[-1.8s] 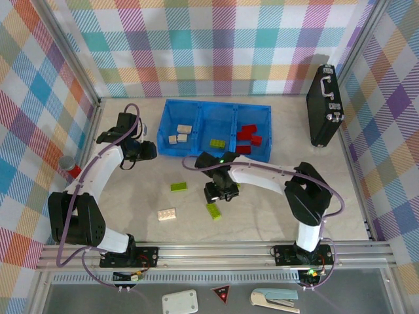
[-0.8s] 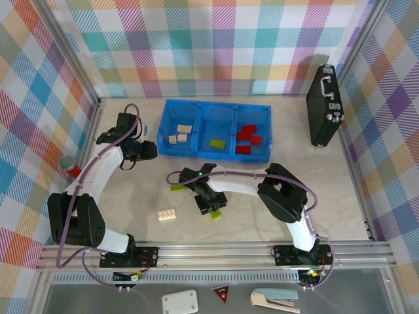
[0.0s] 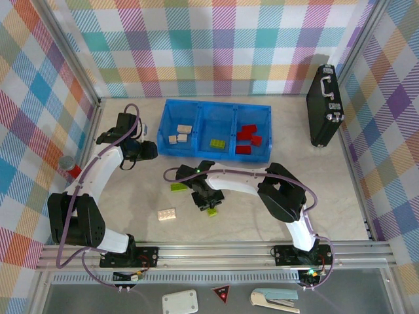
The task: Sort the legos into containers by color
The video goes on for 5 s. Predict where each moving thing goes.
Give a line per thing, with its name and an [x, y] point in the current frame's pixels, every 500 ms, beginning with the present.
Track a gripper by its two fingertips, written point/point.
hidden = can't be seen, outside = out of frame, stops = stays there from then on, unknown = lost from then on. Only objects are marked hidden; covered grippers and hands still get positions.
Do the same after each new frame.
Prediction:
green lego brick: [210, 208] [206, 197] [207, 171] [210, 149] [207, 139] [206, 140] [204, 143] [204, 143] [209, 144] stops
robot's left gripper: [142, 155]/[153, 153] [142, 155]/[153, 153] [143, 155]/[153, 153] [143, 155]/[153, 153] [144, 155]/[153, 153] [145, 154]/[154, 152] [145, 154]/[155, 152] [146, 154]/[156, 153] [147, 155]/[156, 153] [153, 157]/[163, 156] [161, 170]/[174, 169]
robot's right gripper: [206, 207]/[213, 204] [202, 196]/[209, 194] [202, 171]/[209, 169] [207, 145]/[214, 144] [204, 134]/[210, 135] [202, 138]/[209, 139] [202, 139]/[213, 141] [206, 135]/[218, 137] [215, 141]/[228, 141] [221, 142]/[234, 142] [230, 159]/[244, 160]

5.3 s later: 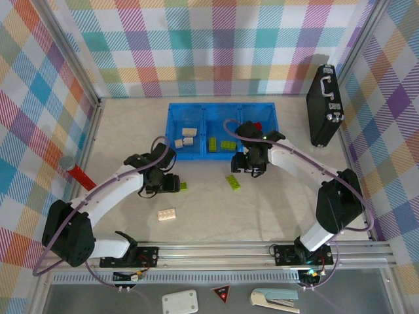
white lego brick: [167, 214] [167, 214] hidden hidden hidden [167, 213] hidden hidden [184, 143] [185, 131] [188, 128]
robot's left gripper: [159, 189]/[175, 188] [154, 210]/[173, 208] [156, 216]/[176, 214] [160, 216]/[177, 214] [160, 217]/[176, 216] [163, 211]/[178, 210] [175, 188]/[190, 189] [180, 164]/[195, 165] [179, 144]/[192, 144] [182, 127]/[194, 127] [182, 121]/[195, 120]
robot's right gripper: [236, 170]/[251, 170] [242, 179]/[256, 181] [243, 181]/[257, 182] [242, 181]/[256, 183] [242, 182]/[256, 183] [243, 183]/[257, 184] [253, 192]/[267, 193] [264, 199]/[279, 202] [267, 201]/[282, 204] stops

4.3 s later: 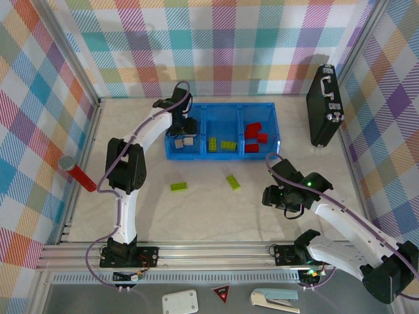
green lego brick: [233, 183] [233, 183] [233, 183] [233, 183] [233, 183] [233, 183] [233, 183] [233, 183] [233, 183] [229, 181] [223, 175]
white lego brick: [185, 132] [187, 129] [190, 126] stops
robot's left gripper: [179, 132]/[192, 131] [183, 120]/[195, 120] [182, 124]/[195, 124] [182, 123]/[196, 123] [177, 123]/[192, 122] [166, 145]/[182, 144] [149, 163]/[167, 162] [136, 173]/[155, 174] stops
robot's right gripper: [267, 200]/[282, 204] [268, 200]/[283, 204] [268, 201]/[283, 204] [269, 200]/[283, 204] [263, 195]/[278, 197] [250, 184]/[265, 184] [237, 178]/[251, 177] [229, 183]/[241, 181] [229, 187]/[239, 185] [226, 186]/[234, 184] [221, 179]/[228, 178]

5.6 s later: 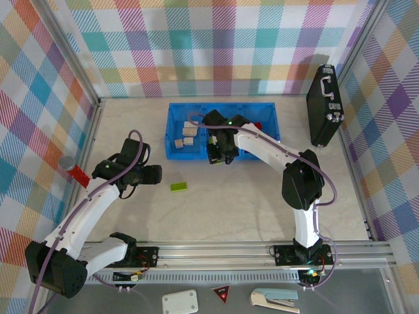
green lego brick: [218, 157] [222, 140] [220, 129] [215, 129] stops
robot's left gripper: [136, 173]/[155, 173] [136, 173]/[155, 173] [136, 173]/[155, 173] [136, 173]/[155, 173] [137, 173]/[156, 174] [137, 173]/[156, 174] [137, 173]/[156, 174] [134, 172]/[154, 172] [123, 167]/[144, 167] [116, 166]/[139, 165] [116, 167]/[139, 165]
robot's right gripper: [215, 161]/[222, 159] [217, 143]/[224, 142] [217, 132]/[224, 132] [210, 131]/[217, 132] [209, 133]/[218, 133] [211, 131]/[220, 131] [211, 147]/[221, 146] [197, 167]/[208, 165] [187, 176]/[202, 174] [171, 182]/[192, 178] [170, 186]/[190, 183]

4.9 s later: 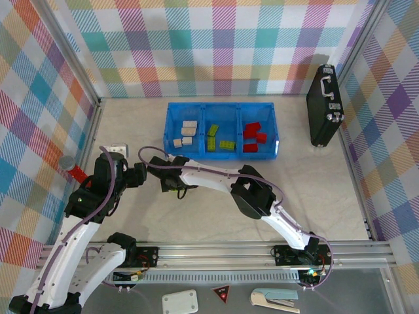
green lego brick: [179, 187] [179, 187] hidden hidden hidden [210, 165] [216, 147] [219, 139] [222, 134] [224, 131] [225, 130]
robot's left gripper: [116, 167]/[139, 165] [115, 167]/[138, 165] [115, 167]/[138, 165] [115, 167]/[138, 165] [115, 167]/[138, 165] [115, 167]/[138, 165] [115, 167]/[138, 165] [115, 167]/[138, 165] [114, 167]/[138, 165] [115, 167]/[138, 165] [122, 168]/[149, 167]
robot's right gripper: [170, 185]/[190, 182] [172, 187]/[189, 184] [173, 187]/[188, 184] [177, 185]/[191, 182] [187, 180]/[201, 174] [209, 166]/[220, 158] [215, 145]/[223, 134] [218, 135]/[225, 123] [220, 131]/[228, 118] [219, 129]/[230, 115] [224, 125]/[241, 110]

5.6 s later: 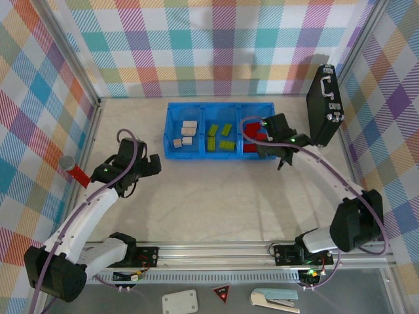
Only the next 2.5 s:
robot's left gripper: [127, 166]/[152, 161] [127, 164]/[151, 161] [130, 160]/[153, 158] [129, 154]/[151, 151] [135, 155]/[157, 154] [135, 154]/[156, 153]
robot's right gripper: [264, 147]/[288, 138] [283, 165]/[307, 165] [285, 157]/[308, 160] [282, 151]/[304, 153] stops

